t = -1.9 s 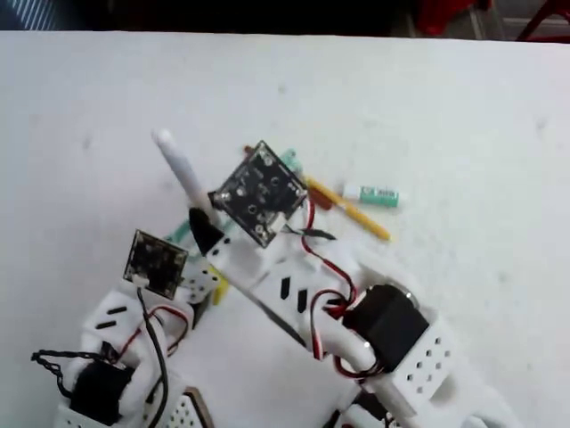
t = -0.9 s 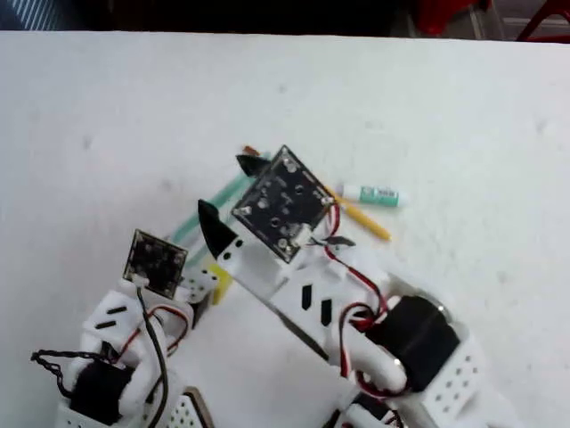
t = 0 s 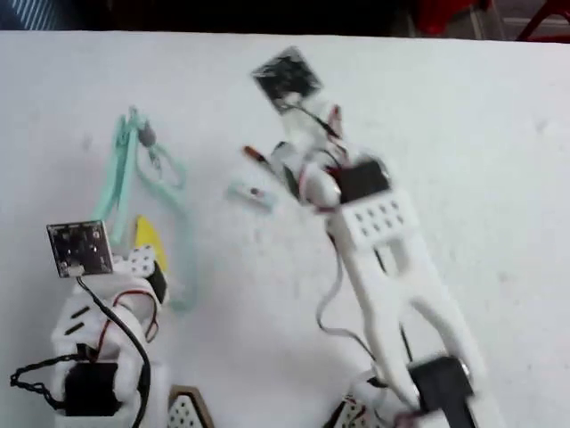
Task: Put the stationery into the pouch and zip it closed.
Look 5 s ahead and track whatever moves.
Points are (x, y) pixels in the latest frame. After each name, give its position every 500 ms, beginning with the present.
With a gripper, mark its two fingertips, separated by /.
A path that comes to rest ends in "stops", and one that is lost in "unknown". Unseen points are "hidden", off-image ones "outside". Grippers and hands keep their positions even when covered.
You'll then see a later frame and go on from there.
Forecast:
translucent teal zip pouch: (147, 207) (146, 205) (145, 203) (144, 202) (184, 200) (207, 200) (218, 201) (224, 202) stops
red-brown and black pen: (289, 177) (289, 177) (289, 177) (289, 177) (289, 177) hidden hidden hidden hidden (297, 89) (305, 74)
left gripper: (122, 217)/(140, 214) (121, 215)/(139, 212) (121, 213)/(138, 210) (120, 211)/(137, 209) (163, 207)/(181, 209) (189, 208)/(207, 213) (203, 213)/(221, 220) (212, 216)/(229, 224) stops
right gripper: (278, 148)/(313, 136) (276, 158)/(308, 144) (274, 167)/(302, 152) (272, 177)/(296, 160) (275, 174)/(290, 164) (277, 173)/(288, 165) (277, 173)/(288, 165) (277, 170)/(288, 162) (279, 150)/(291, 143) (288, 91)/(301, 84) (296, 76)/(311, 68)

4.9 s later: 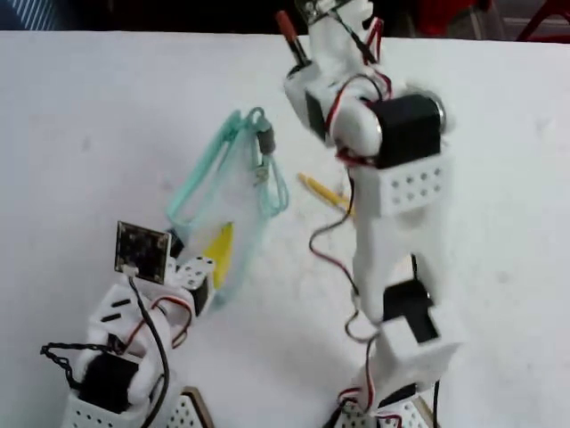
translucent teal zip pouch: (223, 205) (223, 205) (223, 205) (223, 205) (234, 206) (241, 207) (241, 207) (242, 207) (242, 206) stops
red-brown and black pen: (307, 70) (297, 90) (292, 138) (277, 132) (213, 118) (189, 124) (213, 148) (237, 172) hidden hidden hidden
left gripper: (214, 214)/(232, 222) (214, 214)/(232, 222) (214, 214)/(232, 222) (214, 214)/(232, 222) (224, 220)/(240, 231) (230, 224)/(246, 236) (230, 224)/(246, 236) (230, 224)/(246, 236) (230, 224)/(246, 236) (231, 223)/(247, 236) (225, 222)/(242, 233)
right gripper: (298, 71)/(313, 64) (287, 95)/(304, 86) (278, 143)/(297, 131) (258, 131)/(276, 119) (192, 116)/(209, 102) (170, 121)/(187, 107) (196, 142)/(214, 129) (222, 163)/(242, 151) (229, 166)/(265, 132) (240, 164)/(281, 126) (294, 144)/(338, 119)

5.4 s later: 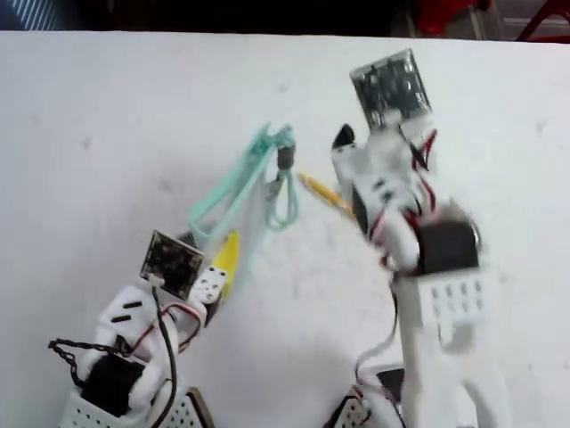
translucent teal zip pouch: (235, 203) (227, 202) (198, 196) (198, 195) (199, 193) (200, 194) (214, 197) (226, 198) (239, 198) stops
left gripper: (219, 222)/(236, 231) (206, 223)/(223, 231) (180, 222)/(198, 227) (180, 220)/(198, 225) (180, 218)/(198, 223) (181, 218)/(199, 223) (195, 223)/(213, 229) (211, 223)/(228, 232) (226, 223)/(243, 235) stops
right gripper: (346, 124)/(393, 111) (344, 151)/(387, 136) (337, 181)/(369, 165) (332, 195)/(359, 177) (328, 209)/(349, 188) (332, 207)/(343, 196) stops

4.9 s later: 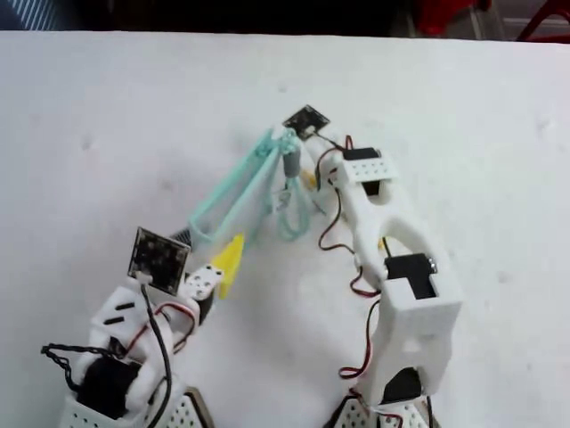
yellow pen: (343, 210) (343, 210) hidden hidden (354, 172) (315, 148) (266, 118) (217, 88) (202, 122) (239, 174) hidden
right gripper: (332, 207)/(343, 196) (332, 207)/(343, 196) (331, 206)/(344, 197) (332, 196)/(348, 188) (334, 172)/(355, 163) (296, 147)/(319, 138) (248, 123)/(272, 113) (200, 99)/(226, 88) (185, 128)/(211, 114) (216, 169)/(250, 145) (216, 169)/(249, 142)

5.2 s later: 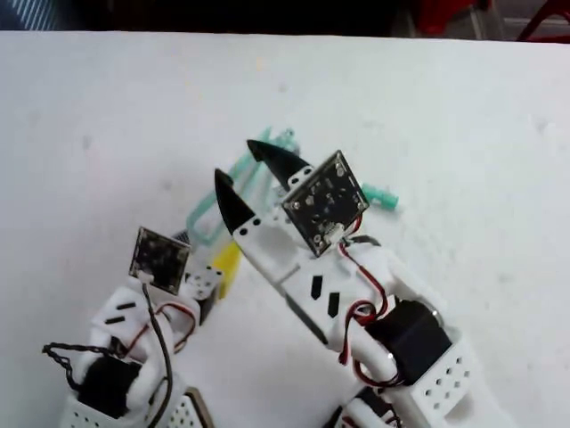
translucent teal zip pouch: (237, 200) (187, 198) (130, 196) (130, 196) (130, 196) (141, 191) (190, 179) (236, 187) (257, 203) (263, 211) (262, 214)
yellow pen: hidden hidden (141, 205) (141, 205) (141, 205) (152, 200) (203, 187) hidden hidden hidden hidden
left gripper: (225, 223)/(242, 235) (174, 212)/(191, 215) (110, 215)/(127, 209) (110, 214)/(126, 209) (110, 214)/(126, 209) (122, 208)/(140, 204) (174, 195)/(191, 197) (221, 199)/(238, 206) (244, 212)/(261, 222) (250, 220)/(266, 232) (245, 224)/(261, 236)
right gripper: (216, 169)/(248, 140) (289, 123)/(325, 103) (261, 155)/(295, 137) (243, 192)/(268, 171) (246, 203)/(263, 185) (258, 188)/(268, 175) (275, 154)/(289, 143) (281, 157)/(297, 147) (289, 178)/(305, 167) (276, 179)/(294, 165) (246, 168)/(267, 152)

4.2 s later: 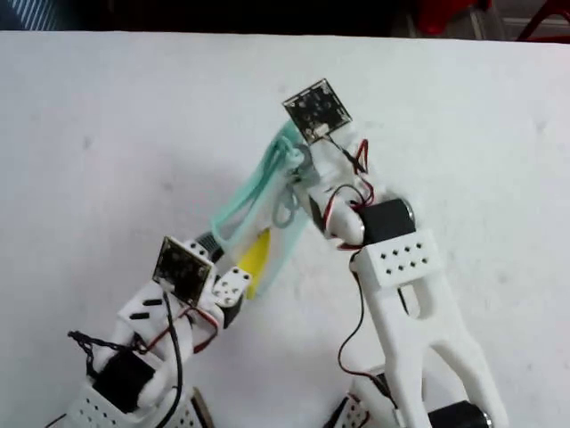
translucent teal zip pouch: (264, 209) (263, 212) (262, 216) (259, 217) (254, 217) stops
small pale blue eraser: hidden hidden (248, 166) (243, 165) (236, 165) (230, 164) hidden hidden hidden hidden hidden
left gripper: (253, 218)/(269, 229) (248, 222)/(264, 234) (243, 226)/(259, 238) (242, 227)/(258, 240) (241, 228)/(257, 241) (240, 229)/(256, 242) (242, 227)/(258, 239) (242, 223)/(258, 235) (241, 218)/(258, 229) stops
right gripper: (294, 185)/(310, 173) (264, 174)/(283, 160) (234, 164)/(256, 147) (223, 162)/(246, 146) (218, 162)/(241, 149) (212, 162)/(236, 152) (229, 171)/(267, 146) (257, 171)/(298, 143) (292, 171)/(326, 152) (342, 180)/(380, 167) (368, 185)/(403, 170)

